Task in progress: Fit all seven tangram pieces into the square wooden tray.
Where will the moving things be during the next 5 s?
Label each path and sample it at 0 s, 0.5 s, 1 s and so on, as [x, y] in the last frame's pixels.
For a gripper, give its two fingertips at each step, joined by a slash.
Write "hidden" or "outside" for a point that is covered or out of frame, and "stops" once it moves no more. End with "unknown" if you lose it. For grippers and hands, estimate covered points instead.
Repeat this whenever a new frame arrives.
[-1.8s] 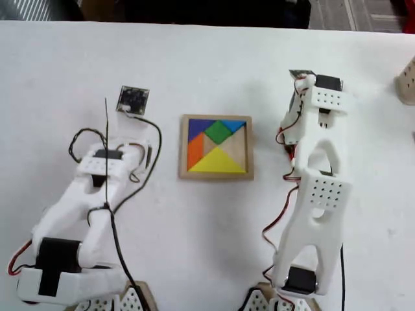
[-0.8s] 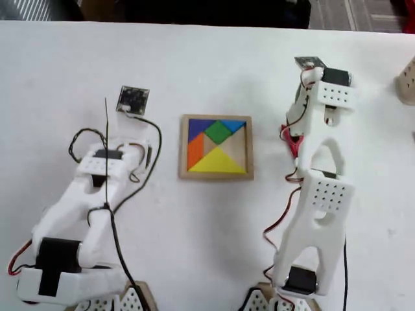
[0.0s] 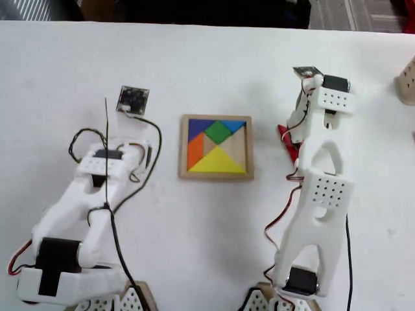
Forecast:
red triangle tangram piece: [293, 141] [289, 139] [287, 137] [287, 138] [286, 140] [285, 141] [284, 143] [258, 143] [236, 143] [243, 147] [244, 146]
right gripper: [295, 146]/[311, 138] [291, 143]/[308, 134] [288, 141]/[305, 131] [286, 142]/[301, 132] [281, 144]/[295, 136] [278, 146]/[290, 141] [279, 146]/[286, 144] [254, 137]/[261, 136] [231, 137]/[239, 135] [237, 141]/[245, 139] [238, 137]/[252, 136]

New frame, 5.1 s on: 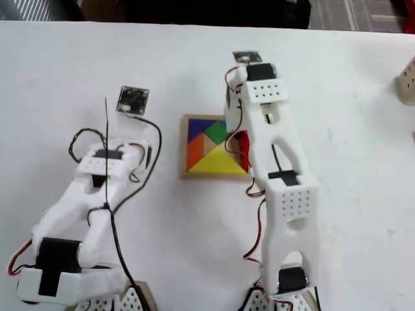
red triangle tangram piece: [244, 146] [243, 143] [243, 143] [243, 143] [243, 143] hidden [233, 143] stops
left gripper: [134, 168]/[142, 169] [134, 168]/[142, 169] [167, 159]/[175, 162] [207, 162]/[214, 166] [250, 173]/[257, 178] [230, 162]/[238, 165] [203, 158]/[211, 161] [195, 150]/[202, 152] [209, 152]/[217, 155] [210, 147]/[218, 150] [209, 139]/[217, 142]
right gripper: [237, 136]/[254, 135] [261, 139]/[278, 141] [294, 174]/[309, 176] [308, 189]/[322, 191] stops

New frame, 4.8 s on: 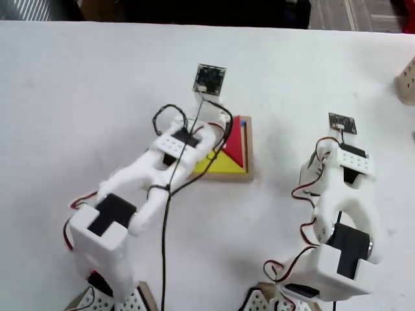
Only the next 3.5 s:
left gripper: [205, 138]/[213, 140] [215, 142]/[223, 144] [220, 143]/[228, 146] [204, 147]/[212, 149] [142, 177]/[150, 178] [113, 197]/[121, 197] [110, 212]/[119, 213] [112, 222]/[120, 223]
right gripper: [309, 192]/[322, 194] [309, 192]/[322, 194] [310, 191]/[323, 194] [309, 188]/[322, 190] [285, 200]/[294, 198] [265, 219]/[272, 215] [261, 223]/[268, 219] [261, 223]/[268, 219]

